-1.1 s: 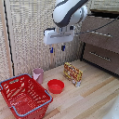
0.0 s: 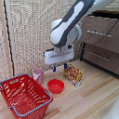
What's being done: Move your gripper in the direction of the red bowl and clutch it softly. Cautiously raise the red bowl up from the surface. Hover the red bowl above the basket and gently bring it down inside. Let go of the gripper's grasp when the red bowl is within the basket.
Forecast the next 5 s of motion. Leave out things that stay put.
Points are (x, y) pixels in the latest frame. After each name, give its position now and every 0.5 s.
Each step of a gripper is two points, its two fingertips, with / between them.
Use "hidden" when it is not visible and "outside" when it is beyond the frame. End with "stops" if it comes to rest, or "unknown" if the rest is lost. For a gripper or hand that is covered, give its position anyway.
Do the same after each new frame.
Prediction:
red bowl: (56, 86) (56, 86) (56, 86) (56, 86) (55, 86) (54, 85) (54, 75) (53, 60) (49, 51) (39, 56) (26, 68)
yellow patterned box: (73, 75) (73, 75) (78, 75) (81, 76) stops
gripper: (66, 68)/(56, 71) (68, 79)/(58, 82) (68, 85)/(59, 89) (68, 85)/(59, 89) (65, 86)/(62, 87) (62, 84)/(62, 84) (62, 73)/(61, 73) (62, 58)/(62, 58) (58, 48)/(58, 48) (48, 49)/(48, 49) (36, 61)/(36, 62)

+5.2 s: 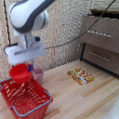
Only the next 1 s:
red bowl: (21, 73) (21, 82) (20, 89)
gripper: (31, 69)/(31, 69) (26, 84)/(26, 84) (29, 86)/(29, 86)

